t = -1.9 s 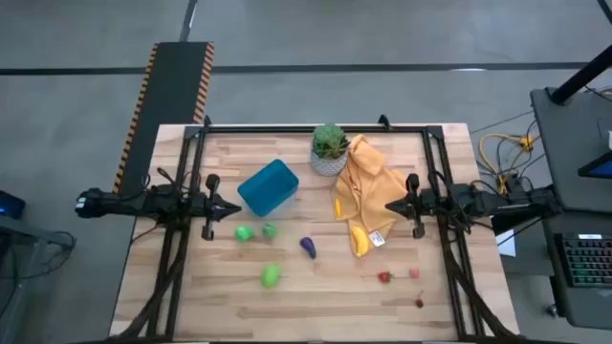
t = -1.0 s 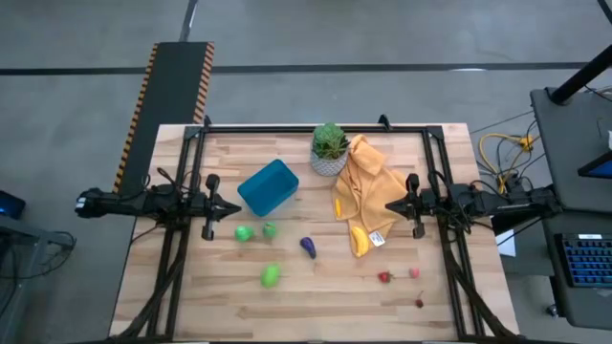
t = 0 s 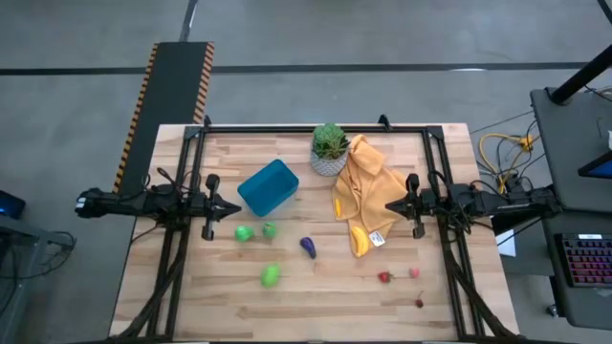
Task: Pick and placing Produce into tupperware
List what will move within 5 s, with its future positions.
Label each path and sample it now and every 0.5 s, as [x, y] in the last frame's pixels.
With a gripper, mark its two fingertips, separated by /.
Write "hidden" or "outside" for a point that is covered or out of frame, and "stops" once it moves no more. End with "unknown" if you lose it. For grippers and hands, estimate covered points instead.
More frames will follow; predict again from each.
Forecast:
robot's left gripper: [242, 210]/[242, 210] [242, 210]/[242, 210] [242, 210]/[242, 210] [242, 210]/[242, 210] [242, 210]/[242, 210] [242, 210]/[242, 210] [242, 210]/[242, 210] [240, 203]/[240, 203] [234, 184]/[235, 196] [226, 179]/[226, 192] [227, 179]/[228, 193]
robot's right gripper: [385, 206]/[385, 206] [385, 206]/[385, 206] [385, 206]/[385, 206] [385, 206]/[385, 206] [385, 206]/[385, 206] [385, 206]/[385, 206] [385, 205]/[385, 205] [392, 194]/[392, 193] [403, 198]/[403, 183] [416, 193]/[414, 178] [386, 220]/[382, 206]

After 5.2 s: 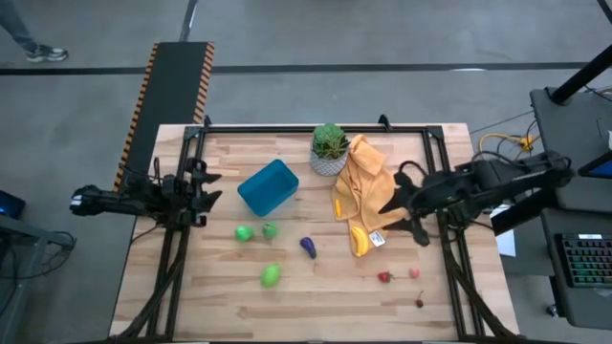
robot's right gripper: [382, 228]/[378, 214] [368, 202]/[376, 191] [354, 205]/[363, 196] [337, 203]/[345, 194] [335, 201]/[344, 194] [334, 208]/[342, 200] [334, 209]/[341, 203] [336, 209]/[339, 206] [336, 209]/[338, 207] [336, 208]/[337, 207] [332, 207]/[333, 206]

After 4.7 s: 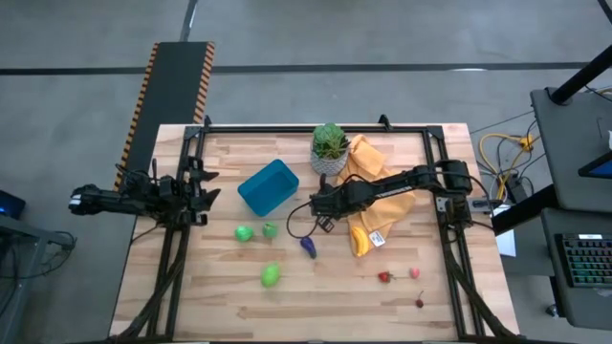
robot's right gripper: [334, 208]/[335, 206] [328, 206]/[329, 205] [308, 200]/[309, 199] [291, 186]/[292, 184] [282, 174]/[283, 173] [280, 169]/[281, 168] [270, 172]/[271, 171] [273, 168]/[273, 167] [279, 168]/[279, 167] stops

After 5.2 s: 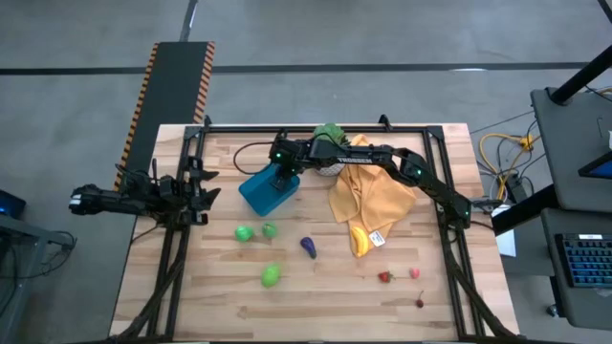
robot's left gripper: [224, 176]/[226, 190] [225, 176]/[226, 190] [225, 177]/[227, 191] [226, 177]/[228, 191] [229, 178]/[231, 192] [243, 169]/[247, 187] [252, 171]/[257, 198] [233, 192]/[242, 216] [234, 202]/[242, 226] [236, 212]/[241, 237] [241, 216]/[244, 241]
robot's right gripper: [279, 172]/[282, 168] [267, 185]/[269, 179] [300, 233]/[299, 226] [339, 229]/[338, 223] [348, 230]/[347, 225] stops

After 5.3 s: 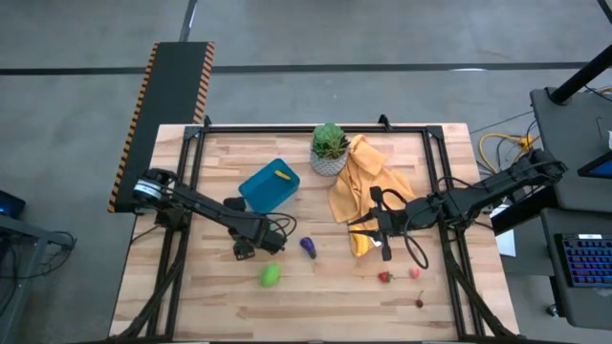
green pear: [244, 233] hidden hidden hidden hidden hidden hidden hidden hidden [276, 173] [279, 173]
robot's left gripper: [235, 216]/[239, 240] [240, 217]/[243, 241] [239, 217]/[241, 241] [240, 219]/[241, 240] [240, 223]/[241, 237] [239, 223]/[240, 236] [239, 217]/[241, 231] [252, 191]/[256, 204] [268, 172]/[271, 185] [271, 167]/[274, 179] [274, 167]/[277, 178]

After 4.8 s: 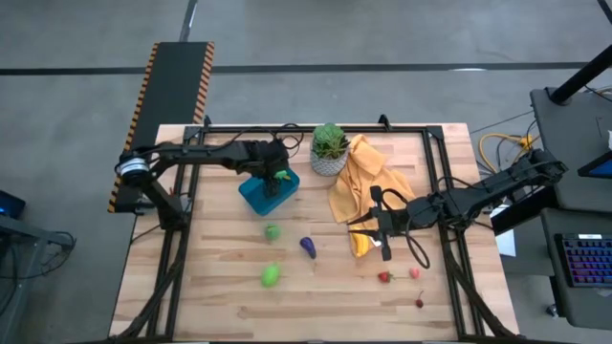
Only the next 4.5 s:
robot's left gripper: [274, 168]/[277, 180] [272, 164]/[276, 176] [271, 162]/[276, 176] [280, 163]/[284, 179] [304, 186]/[301, 205] [318, 195]/[313, 215] [314, 221]/[306, 237] [313, 232]/[302, 246] [313, 236]/[302, 249] [315, 238]/[304, 250]

